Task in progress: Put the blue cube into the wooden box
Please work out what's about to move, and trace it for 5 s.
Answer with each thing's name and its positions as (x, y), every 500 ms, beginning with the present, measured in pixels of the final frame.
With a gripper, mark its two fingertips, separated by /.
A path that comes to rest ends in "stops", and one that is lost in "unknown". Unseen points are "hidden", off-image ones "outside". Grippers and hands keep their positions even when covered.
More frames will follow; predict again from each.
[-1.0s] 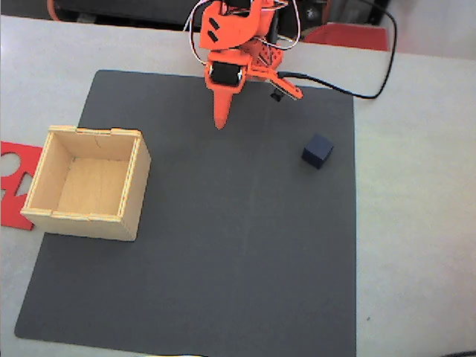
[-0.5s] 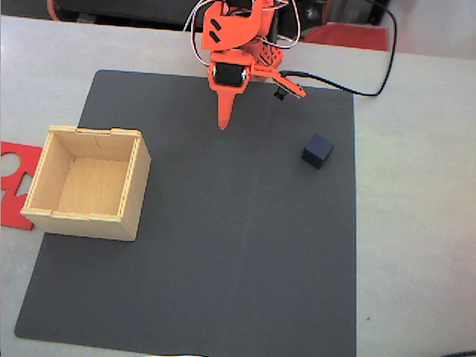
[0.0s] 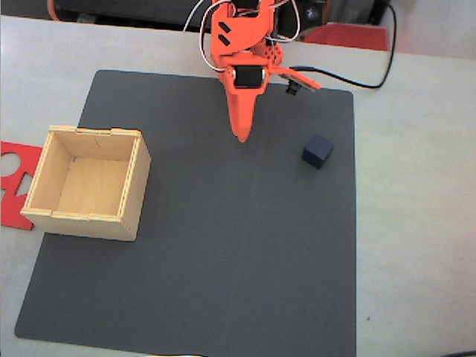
dark blue cube: (318, 151) (318, 151) (318, 151) (318, 151) (309, 149) (291, 157) (153, 136) (42, 109) (73, 141) (96, 147) (69, 150)
gripper: (236, 138)/(239, 142) (300, 131)/(326, 146) (295, 127)/(320, 142) (301, 133)/(333, 145) (291, 141)/(318, 152) (286, 159)/(301, 166) (148, 158)/(155, 171) (26, 93)/(15, 102) (58, 148)/(52, 156) (92, 143)/(83, 153) (45, 138)/(32, 147)

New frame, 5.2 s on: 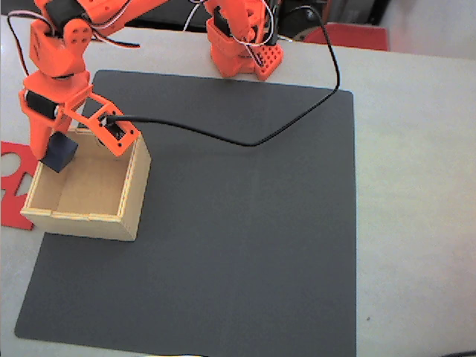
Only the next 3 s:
dark blue cube: (58, 152) (81, 179) (90, 203) stops
gripper: (54, 147)/(42, 157) (81, 174)/(71, 186) (91, 180)/(78, 200) (78, 155)/(77, 156) outside outside (219, 82)/(219, 82)

